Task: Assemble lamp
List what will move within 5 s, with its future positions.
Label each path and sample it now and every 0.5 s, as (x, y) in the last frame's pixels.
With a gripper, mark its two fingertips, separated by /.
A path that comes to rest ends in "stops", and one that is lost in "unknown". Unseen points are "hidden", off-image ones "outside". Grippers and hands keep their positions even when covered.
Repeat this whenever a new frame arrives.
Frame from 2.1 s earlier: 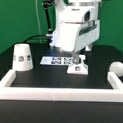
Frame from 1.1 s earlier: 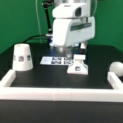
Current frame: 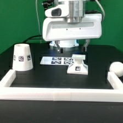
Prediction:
white lamp base: (78, 66) (78, 66) (78, 66) (78, 66) (78, 66) (78, 66) (78, 67) (82, 71) (86, 75) (89, 78) (96, 83)
gripper: (63, 52)/(82, 51) (67, 52)/(85, 53) (67, 53)/(85, 53) (70, 55)/(87, 55) (70, 59)/(87, 59) (72, 59)/(85, 59) (72, 59)/(85, 59) (76, 64)/(89, 63) (81, 70)/(95, 69) (81, 71)/(96, 70) (90, 76)/(106, 74)

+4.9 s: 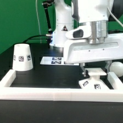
white lamp base: (95, 82) (102, 84) stops
gripper: (88, 75)/(104, 74) (95, 77)/(111, 75) (92, 77)/(113, 74) (94, 63)/(114, 62) (109, 63)/outside (109, 62)/outside (109, 62)/outside (107, 61)/outside (105, 60)/outside (108, 61)/outside (109, 64)/outside

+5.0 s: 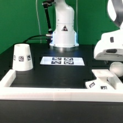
white light bulb: (116, 69) (116, 69) (115, 67) (109, 60) (104, 52) (97, 49) (90, 50) (91, 48) (92, 48) (94, 48) (100, 44)
gripper: (109, 64)/outside (109, 68)/outside (110, 72)/outside (109, 72)/outside (96, 56)/(112, 55) (94, 55)/(110, 53) (83, 53)/(99, 51) (80, 50)/(97, 49) (83, 48)/(100, 47) (86, 47)/(104, 46) (92, 41)/(110, 41)

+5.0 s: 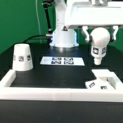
white light bulb: (100, 44) (101, 46) (102, 50) (105, 53) (105, 55) (104, 57) stops
gripper: (92, 41)/(110, 41) (92, 42)/(111, 42) (94, 48)/(113, 48) (97, 49)/(115, 49) (98, 51)/(116, 51) (98, 54)/(115, 54) (97, 55)/(114, 55) (95, 56)/(115, 56) (95, 47)/(116, 48) (96, 48)/(117, 47) (94, 52)/(114, 50)

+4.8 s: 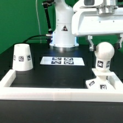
gripper: (95, 50)/(116, 49) (95, 53)/(115, 51) (96, 55)/(113, 52) (96, 54)/(114, 53) (94, 53)/(112, 53) (98, 52)/(112, 55) (98, 52)/(113, 56) (95, 54)/(116, 56) (94, 56)/(116, 55) (99, 56)/(116, 53) (102, 57)/(110, 53)

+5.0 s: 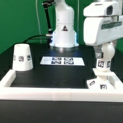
gripper: (102, 57)/(110, 53) (103, 57)/(106, 53) (103, 57)/(105, 54) (99, 56)/(110, 54) (94, 55)/(113, 55) (94, 55)/(112, 56) (95, 54)/(112, 57) (93, 55)/(116, 56) (93, 56)/(114, 55) (98, 57)/(111, 54) (104, 59)/(107, 55)

